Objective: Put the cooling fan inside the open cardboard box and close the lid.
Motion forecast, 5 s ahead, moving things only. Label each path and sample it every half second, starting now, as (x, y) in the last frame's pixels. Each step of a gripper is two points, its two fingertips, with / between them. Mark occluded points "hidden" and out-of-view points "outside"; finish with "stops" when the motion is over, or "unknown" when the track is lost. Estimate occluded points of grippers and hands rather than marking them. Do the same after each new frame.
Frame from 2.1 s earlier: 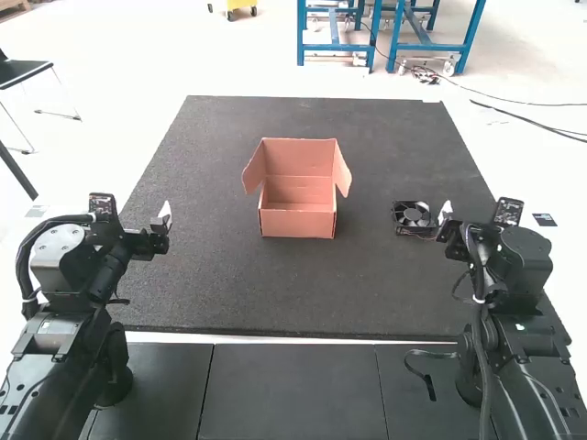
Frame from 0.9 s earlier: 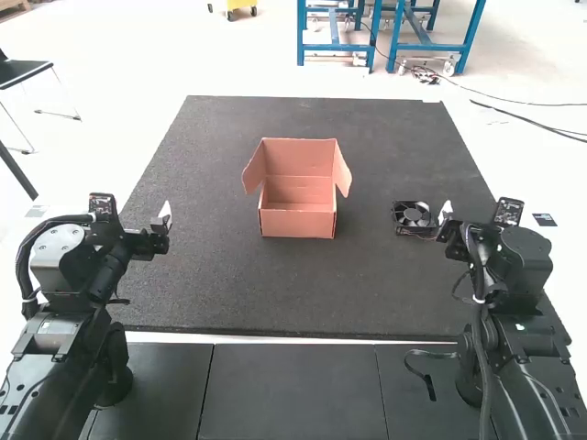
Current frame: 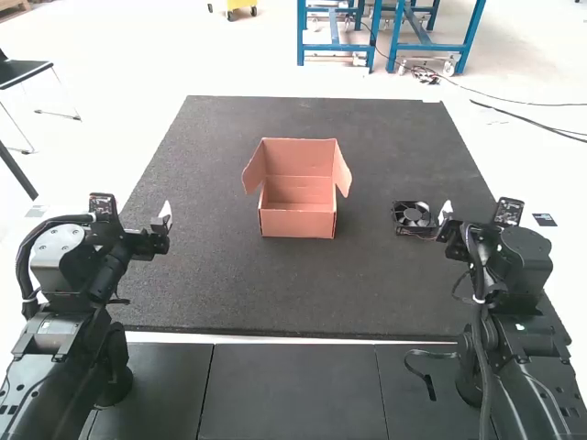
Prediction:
robot's left gripper: (117, 206)/(164, 208) (114, 199)/(162, 200) (105, 181)/(155, 181) (118, 136)/(165, 135) (138, 150)/(180, 149) (150, 161)/(190, 160) (183, 161)/(215, 157) (183, 158)/(214, 154) (179, 156)/(211, 152) (178, 149)/(210, 146) (177, 143)/(209, 140)
robot's right gripper: (451, 208)/(496, 217) (456, 198)/(502, 208) (463, 170)/(511, 181) (457, 143)/(503, 156) (439, 172)/(482, 180) (446, 175)/(490, 175) (444, 193)/(483, 187) (441, 205)/(477, 200) (435, 207)/(470, 202) (430, 212)/(464, 209) (428, 215)/(461, 213)

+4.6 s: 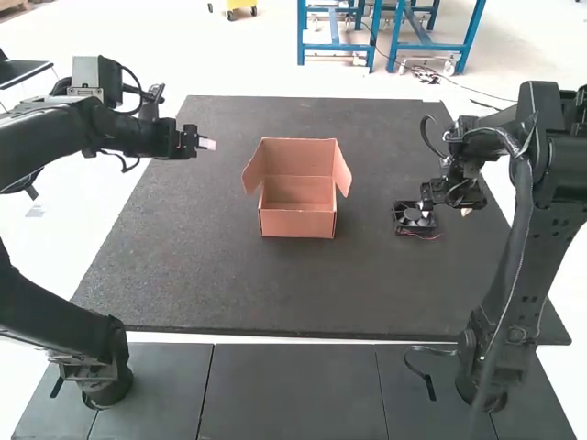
black cooling fan: (414, 218) (414, 218) (414, 218) (414, 218) (414, 218) (415, 216) (415, 195) (413, 161) (353, 151) (309, 157) (297, 170)
robot's left gripper: (178, 148)/(210, 145) (177, 142)/(209, 139) (177, 142)/(209, 138) (175, 130)/(208, 127) (175, 130)/(208, 127) (175, 126)/(207, 123) (174, 129)/(207, 126) (178, 141)/(211, 139) (187, 144)/(219, 143) (197, 148)/(225, 143) (198, 147)/(225, 140)
robot's right gripper: (429, 214)/(463, 211) (427, 214)/(461, 211) (428, 214)/(461, 212) (428, 217)/(461, 215) (432, 220)/(447, 220) (433, 219)/(433, 219) (434, 199)/(434, 199) (438, 162)/(438, 162) (383, 151)/(383, 151) (329, 157)/(329, 157) (320, 175)/(320, 175)

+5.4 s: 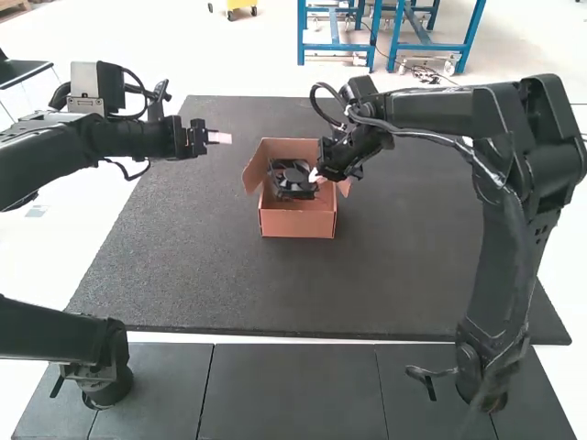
black cooling fan: (293, 180) (295, 179) (300, 187) (300, 203) (294, 210) stops
robot's left gripper: (198, 146)/(225, 138) (197, 143)/(225, 135) (196, 138)/(224, 129) (196, 134)/(224, 126) (191, 131)/(221, 122) (187, 144)/(220, 138) (200, 143)/(234, 141) (189, 145)/(224, 143) (189, 158)/(223, 156) (191, 151)/(225, 151) (207, 163)/(240, 164)
robot's right gripper: (314, 180)/(314, 180) (315, 178)/(315, 178) (321, 181)/(321, 181) (317, 181)/(324, 182) (315, 180)/(331, 181) (321, 146)/(353, 147) (340, 161)/(372, 154) (341, 173)/(368, 165) (343, 164)/(365, 158) (344, 165)/(358, 161) (344, 168)/(353, 165)

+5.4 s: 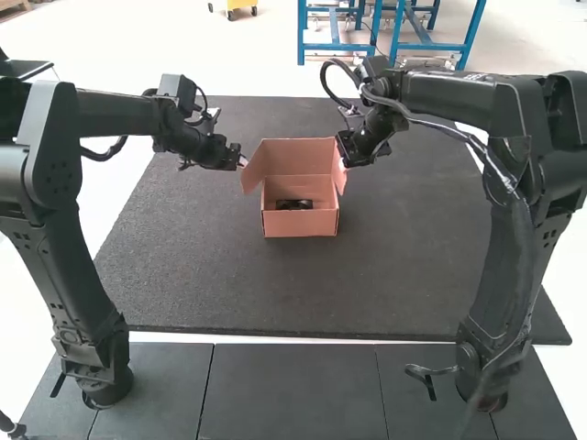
pink cardboard box: (298, 188) (298, 186) (299, 184) (299, 184) (300, 187) (300, 192) (300, 192) (300, 192) (300, 195) (300, 198) (300, 202)
robot's left gripper: (210, 164)/(242, 165) (224, 156)/(255, 158) (225, 158)/(256, 160) (226, 160)/(257, 162) (225, 165)/(256, 168) (223, 171)/(254, 175) (214, 166)/(246, 170) (211, 144)/(244, 146) (216, 119)/(250, 122) (237, 140)/(269, 144) (236, 157)/(267, 162)
robot's right gripper: (345, 167)/(345, 167) (342, 162)/(342, 162) (339, 156)/(339, 156) (339, 155)/(339, 155) (340, 165)/(340, 165) (341, 178)/(342, 178) (336, 182)/(357, 177) (338, 177)/(365, 170) (338, 135)/(367, 129) (337, 132)/(367, 127) (336, 127)/(367, 122)

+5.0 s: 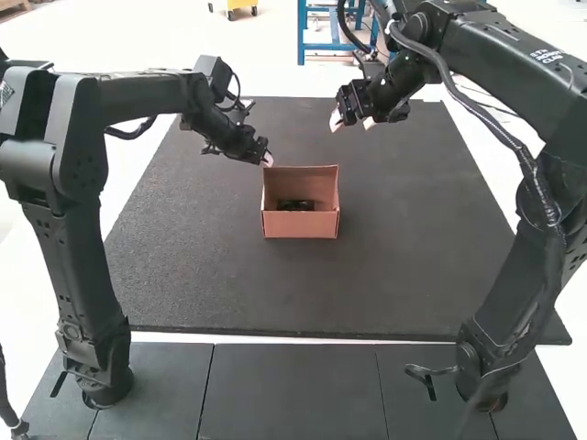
robot's left gripper: (236, 157)/(267, 162) (240, 184)/(270, 189) (242, 190)/(271, 195) (243, 153)/(273, 158) (210, 125)/(245, 128) (182, 150)/(220, 151) (165, 180)/(204, 181) (150, 195)/(189, 196) (147, 214)/(187, 216) (143, 216)/(184, 219) (115, 203)/(162, 206)
robot's right gripper: (336, 127)/(367, 122) (334, 126)/(365, 123) (333, 128)/(363, 125) (331, 125)/(361, 123) (352, 97)/(383, 97) (388, 131)/(419, 133) (401, 166)/(438, 170) (405, 191)/(443, 195) (419, 203)/(459, 208) (425, 210)/(467, 213) (442, 189)/(488, 193)

